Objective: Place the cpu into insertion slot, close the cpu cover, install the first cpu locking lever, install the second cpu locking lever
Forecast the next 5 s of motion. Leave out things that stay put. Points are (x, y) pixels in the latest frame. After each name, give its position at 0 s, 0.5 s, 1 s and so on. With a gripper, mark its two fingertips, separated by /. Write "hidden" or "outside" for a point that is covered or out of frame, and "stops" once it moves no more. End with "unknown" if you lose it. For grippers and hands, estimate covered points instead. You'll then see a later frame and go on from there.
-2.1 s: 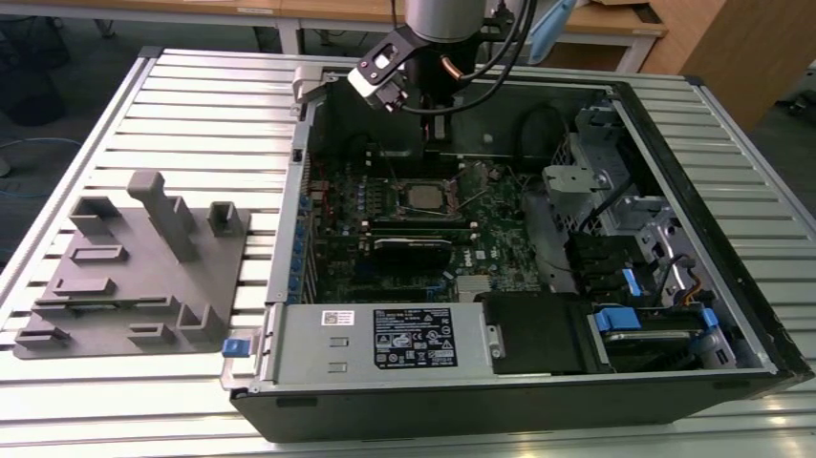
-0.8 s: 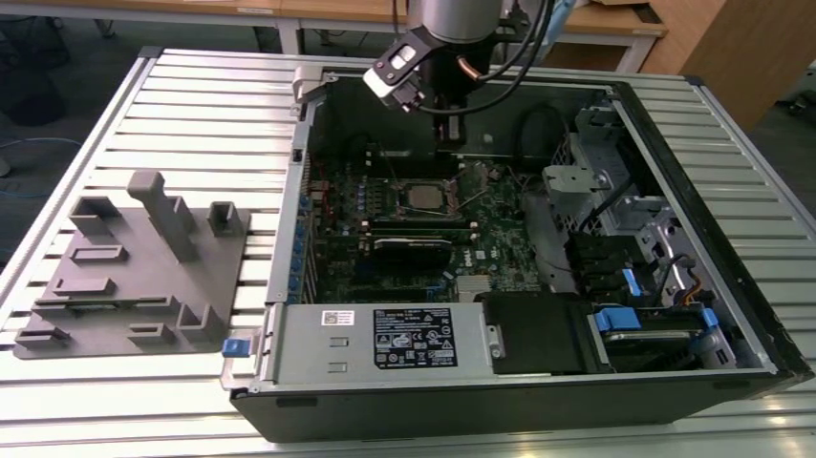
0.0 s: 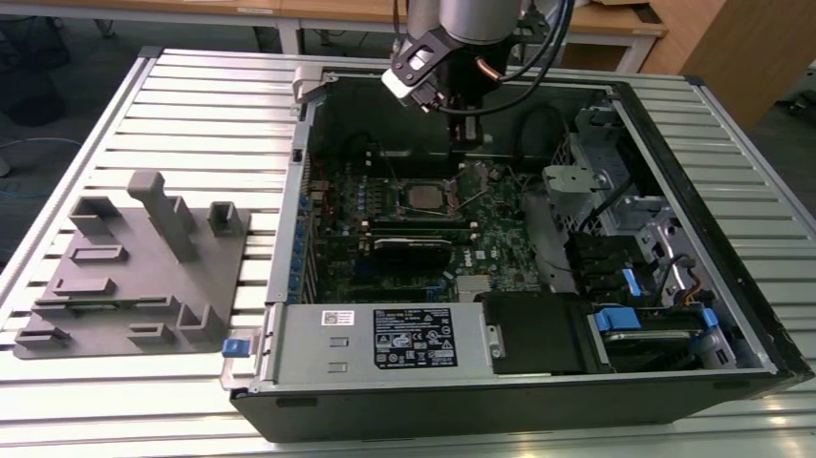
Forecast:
gripper: (454, 171)/(454, 171) (455, 171)/(455, 171) (457, 171)/(457, 171) (457, 171)/(457, 171) (457, 171)/(457, 171) (458, 171)/(458, 171) (459, 171)/(459, 171) (459, 171)/(459, 171) (460, 171)/(460, 171) (466, 171)/(466, 171) (475, 171)/(475, 171)

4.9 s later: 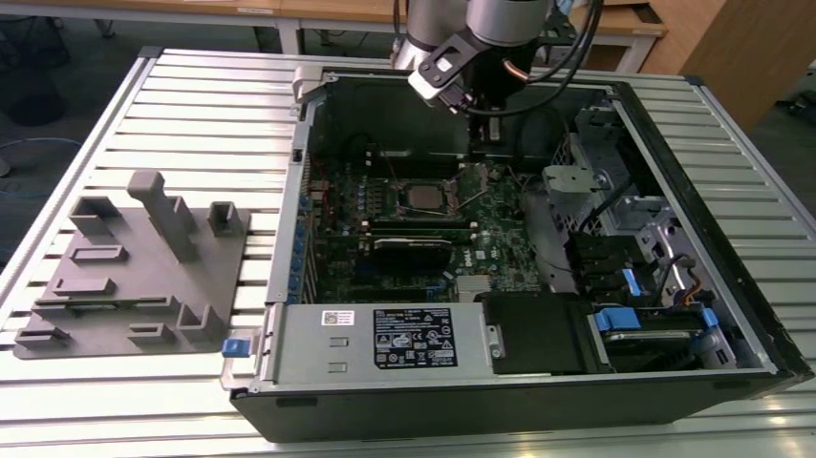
gripper: (473, 171)/(473, 171) (482, 171)/(482, 171) (490, 171)/(490, 171) (490, 171)/(490, 171) stops

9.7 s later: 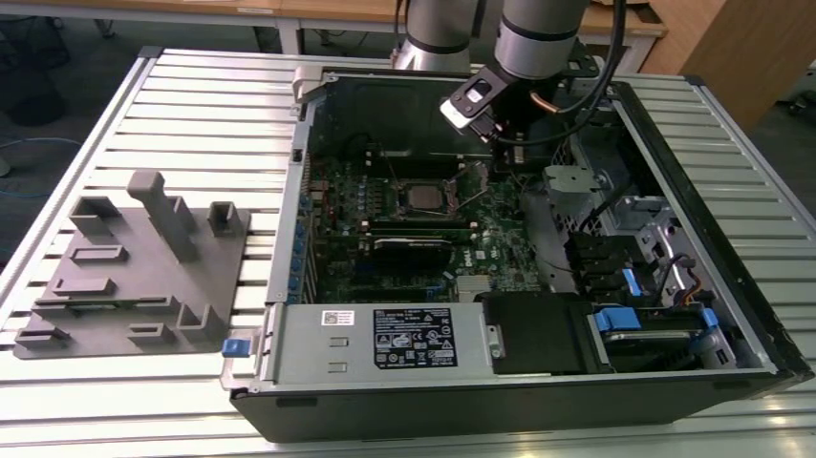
metal CPU socket cover: (471, 184) (467, 182) (459, 180) (453, 179) (452, 179) (450, 179) (449, 179) (447, 179) (435, 189) (426, 197) (426, 197)
gripper: (493, 187)/(493, 187) (486, 187)/(486, 187) (475, 187)/(475, 187) (469, 187)/(469, 187) (468, 187)/(468, 187) (467, 187)/(467, 187) (465, 187)/(465, 187) (463, 188)/(463, 187) (460, 188)/(460, 187) stops

